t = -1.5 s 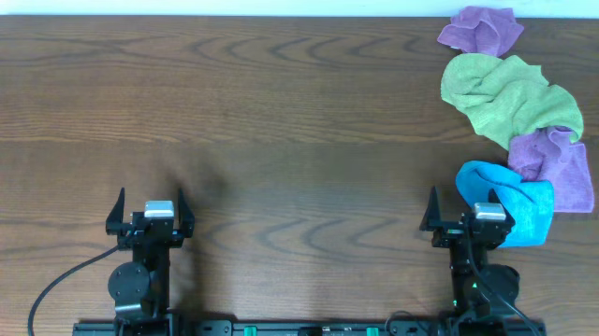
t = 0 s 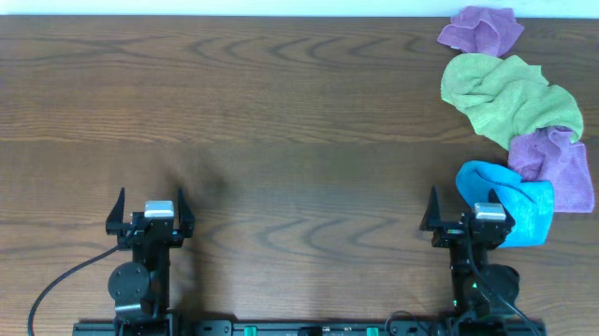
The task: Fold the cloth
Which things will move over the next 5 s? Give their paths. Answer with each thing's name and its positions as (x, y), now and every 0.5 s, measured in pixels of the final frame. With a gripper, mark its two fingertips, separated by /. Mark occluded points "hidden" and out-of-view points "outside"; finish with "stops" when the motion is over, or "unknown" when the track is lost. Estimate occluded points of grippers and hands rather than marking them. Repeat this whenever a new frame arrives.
blue cloth: (508, 203) (508, 203) (508, 203) (508, 203) (508, 203) (508, 203) (507, 204) (458, 170) (398, 127) (378, 84) (346, 121)
robot's right gripper: (434, 188)/(488, 190) (434, 188)/(488, 190) (434, 188)/(488, 190) (434, 188)/(488, 190) (441, 182)/(494, 186) (479, 167)/(532, 186) (476, 187)/(522, 207) (499, 202)/(499, 202) (448, 107)/(448, 107) (389, 59)/(389, 59) (327, 91)/(365, 73)

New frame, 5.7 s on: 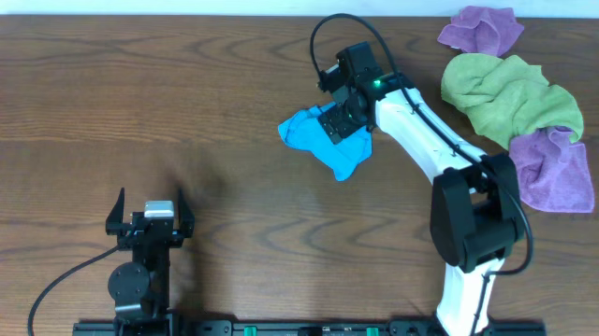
blue cloth: (330, 140) (330, 140) (330, 140) (330, 140) (330, 140) (330, 140) (330, 140) (329, 137) (336, 124) (369, 106) (308, 139)
robot's right gripper: (328, 130)/(358, 109) (332, 136)/(351, 119) (334, 132)/(337, 129) (322, 138)/(322, 138) (304, 141)/(324, 119) (331, 126)/(348, 112) (325, 130)/(336, 120) (322, 139)/(322, 139) (326, 98)/(326, 98) (402, 50)/(402, 50) (271, 122)/(271, 122)

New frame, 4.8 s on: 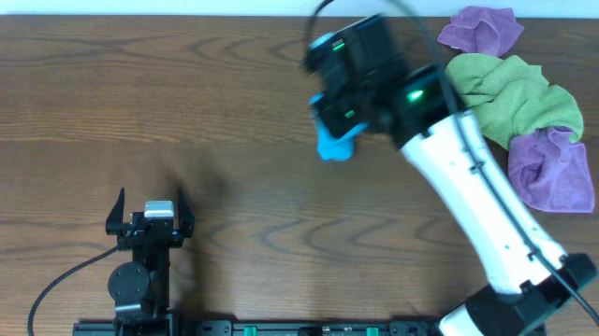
blue cloth: (341, 123) (259, 163) (339, 143) (339, 143) (339, 143) (339, 143) (326, 137) (295, 124) (263, 110) (325, 104) (325, 104)
robot's right gripper: (310, 110)/(310, 110) (309, 105)/(309, 105) (341, 119)/(383, 101) (339, 164)/(368, 150) (343, 171)/(366, 162) (340, 166)/(358, 158) (348, 162)/(348, 162) (311, 114)/(311, 114) (301, 77)/(301, 77) (348, 105)/(384, 100) (335, 145)/(357, 134)

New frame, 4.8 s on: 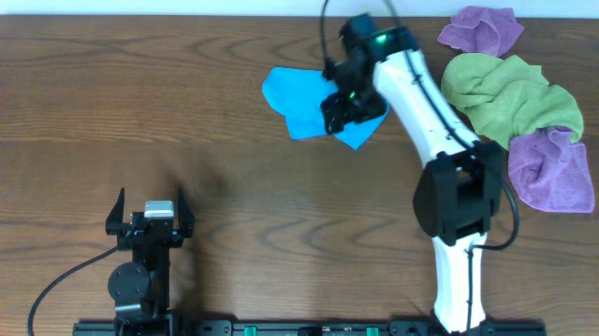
blue cloth: (325, 104) (325, 104) (325, 104) (325, 104) (325, 104) (325, 104) (325, 104) (325, 104) (324, 103) (308, 103) (283, 108)
robot's right gripper: (329, 134)/(354, 124) (343, 150)/(361, 139) (343, 143)/(357, 134) (350, 140)/(350, 140) (349, 131)/(349, 131) (346, 120)/(360, 111) (347, 139)/(360, 131) (350, 145)/(360, 139) (354, 144)/(354, 144) (294, 98)/(294, 98) (275, 62)/(275, 62)

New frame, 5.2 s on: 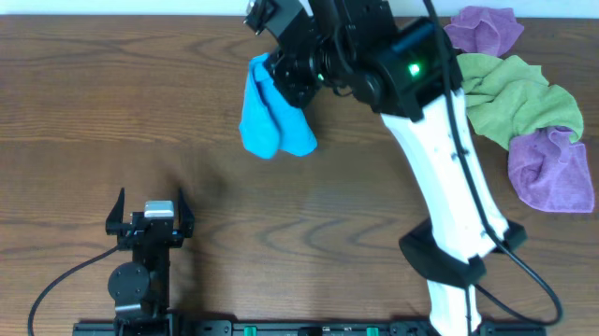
blue cloth: (273, 110) (278, 116) (264, 142) (255, 164) (290, 140) (290, 140) (290, 140) (290, 140) (291, 141) (292, 139) (326, 151)
robot's right gripper: (265, 66)/(265, 66) (281, 61)/(281, 61) (235, 123)/(235, 123) (295, 88)/(295, 88) (341, 90)/(370, 80) (296, 148)/(315, 132) (283, 176)/(298, 157) (289, 170)/(297, 160) (299, 165)/(299, 165) (309, 148)/(309, 148) (364, 143)/(364, 143)

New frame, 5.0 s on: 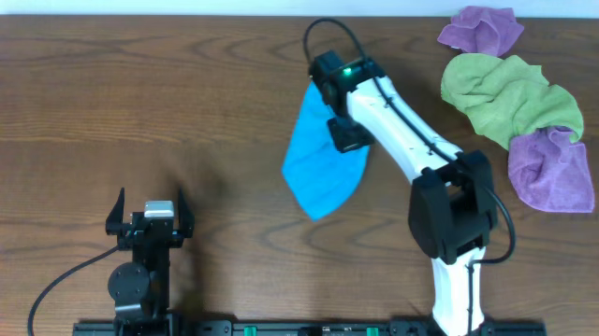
blue cloth: (326, 151) (362, 147) (394, 145) (407, 144) (409, 145) (411, 146) (411, 147) (411, 147) (408, 148) (391, 156) (368, 168)
robot's right gripper: (364, 143)/(364, 143) (405, 133)/(405, 133) (448, 131)/(448, 131) (435, 123)/(462, 133) (390, 120)/(409, 121) (393, 127)/(412, 129) (399, 126)/(417, 127) (398, 134)/(413, 135) (399, 139)/(399, 139) (329, 136)/(329, 136) (284, 159)/(284, 159)

